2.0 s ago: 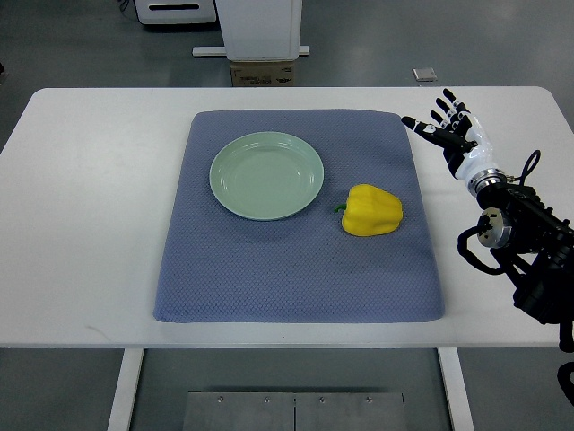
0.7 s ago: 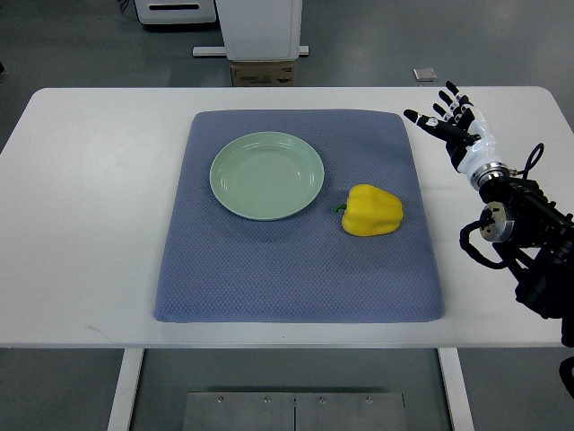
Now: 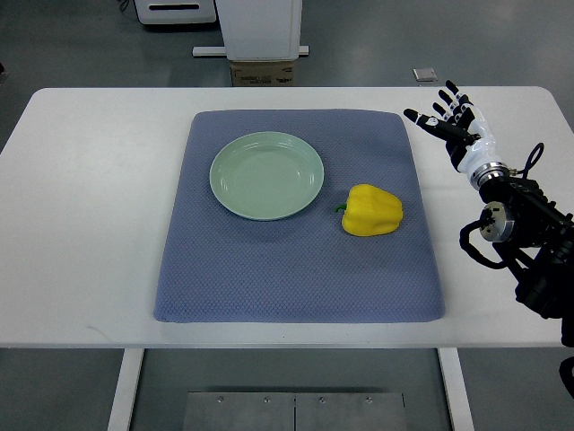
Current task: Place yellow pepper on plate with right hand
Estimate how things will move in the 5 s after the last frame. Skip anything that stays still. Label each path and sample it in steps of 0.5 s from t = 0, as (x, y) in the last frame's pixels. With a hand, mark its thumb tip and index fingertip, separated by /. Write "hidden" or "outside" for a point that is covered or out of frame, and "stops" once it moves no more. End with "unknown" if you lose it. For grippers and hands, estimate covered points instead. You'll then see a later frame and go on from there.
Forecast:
yellow bell pepper: (371, 210) (371, 210) (371, 210) (371, 210) (371, 210) (371, 210) (371, 210) (371, 210) (371, 210) (370, 207) (365, 189)
black and white robot hand: (405, 111)/(448, 82) (406, 111)/(448, 79) (406, 110)/(448, 77) (388, 121)/(422, 74) (373, 161)/(388, 93) (372, 202)/(365, 121) (377, 225)/(358, 146) (373, 237)/(352, 160) (365, 237)/(345, 168) (361, 232)/(343, 183) (353, 211)/(340, 165)

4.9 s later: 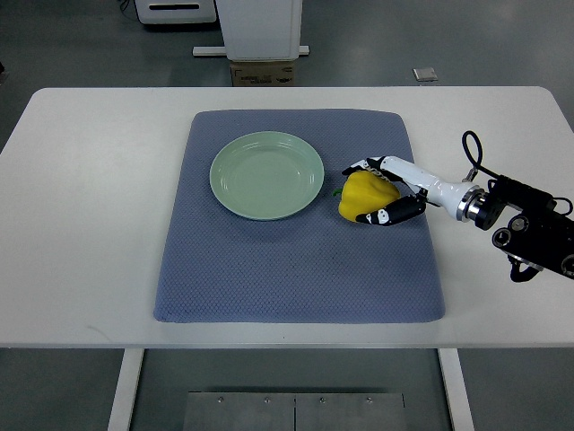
yellow bell pepper: (369, 197) (338, 146) (280, 143) (279, 155) (277, 167) (283, 175) (286, 178) stops
black and white robot hand: (357, 218)/(343, 172) (325, 168)/(316, 121) (266, 165)/(257, 118) (266, 177)/(256, 130) (266, 189)/(254, 143) (269, 194)/(256, 147) (270, 192)/(261, 124) (283, 158)/(292, 83) (328, 121)/(358, 60) (383, 98)/(426, 58) (395, 105)/(441, 76)

